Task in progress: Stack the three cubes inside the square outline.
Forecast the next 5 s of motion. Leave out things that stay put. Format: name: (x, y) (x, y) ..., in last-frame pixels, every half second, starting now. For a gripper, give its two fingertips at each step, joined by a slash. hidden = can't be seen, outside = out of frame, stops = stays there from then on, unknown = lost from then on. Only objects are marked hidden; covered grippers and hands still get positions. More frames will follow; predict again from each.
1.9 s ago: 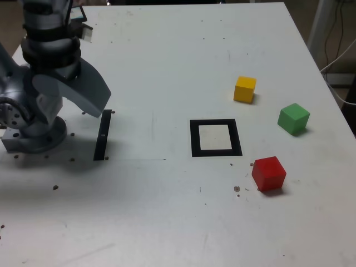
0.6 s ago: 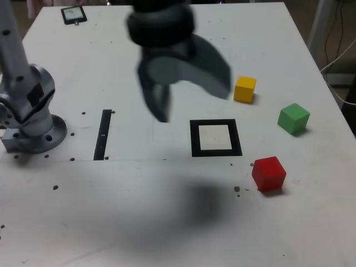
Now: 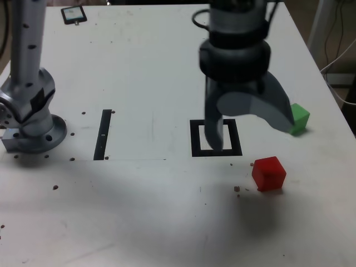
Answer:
red cube: (269, 174) (269, 174) (269, 174) (268, 174) (266, 174) (255, 163) (229, 129) (217, 120) (217, 129) stops
gripper: (283, 141)/(222, 139) (289, 165)/(238, 161) (292, 173)/(245, 169) (293, 180)/(253, 176) (282, 183)/(253, 180) (258, 174)/(246, 172) (230, 129)/(218, 128) (224, 126)/(211, 125) (222, 134)/(210, 133) (227, 138)/(210, 137) (248, 137)/(208, 135)

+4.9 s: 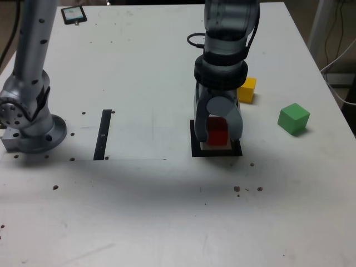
yellow cube: (245, 90) (245, 90) (245, 90) (245, 90) (245, 90) (245, 90) (245, 90) (244, 90) (243, 90) (241, 89) (241, 81)
gripper: (238, 138)/(209, 136) (251, 132)/(204, 129) (260, 102)/(207, 100) (324, 85)/(262, 85) (307, 70)/(254, 67) (258, 85)/(215, 74) (265, 94)/(224, 82) (265, 99)/(231, 88) (259, 101)/(234, 93) (246, 88)/(238, 86) (244, 88)/(237, 86)

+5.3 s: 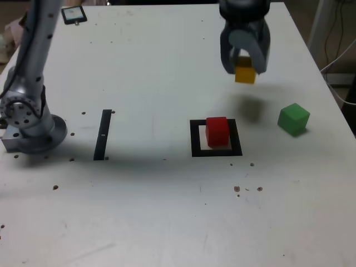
yellow cube: (245, 70) (215, 76) (218, 97) (214, 108) (216, 110) (217, 113) (218, 117) stops
gripper: (251, 69)/(243, 68) (220, 74)/(210, 74) (221, 95)/(211, 95) (217, 107)/(208, 107) (224, 108)/(210, 108) (232, 113)/(211, 112) (242, 115)/(209, 113) (258, 111)/(207, 109) (252, 87)/(200, 88) (296, 55)/(238, 47) (322, 86)/(271, 64)

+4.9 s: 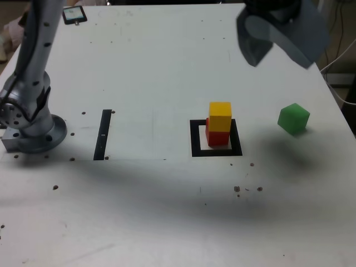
green cube: (294, 118) (294, 118) (294, 118) (294, 118) (288, 118) (280, 114) (280, 103) (249, 63) (230, 68) (215, 73) (214, 80)
gripper: (318, 78)/(266, 57) (324, 107)/(279, 83) (320, 123)/(279, 98) (312, 133)/(277, 112) (304, 131)/(278, 115) (288, 123)/(274, 115) (284, 108)/(276, 104) (253, 70)/(244, 67) (219, 77)/(209, 74) (214, 82)/(204, 80) (215, 87)/(205, 86)

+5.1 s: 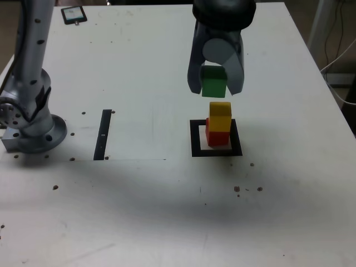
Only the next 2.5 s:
green cube: (214, 81) (218, 89) (219, 93) (220, 98) stops
gripper: (216, 88)/(205, 87) (223, 98)/(209, 96) (235, 103)/(208, 98) (251, 107)/(209, 99) (255, 96)/(202, 89) (233, 70)/(176, 67)

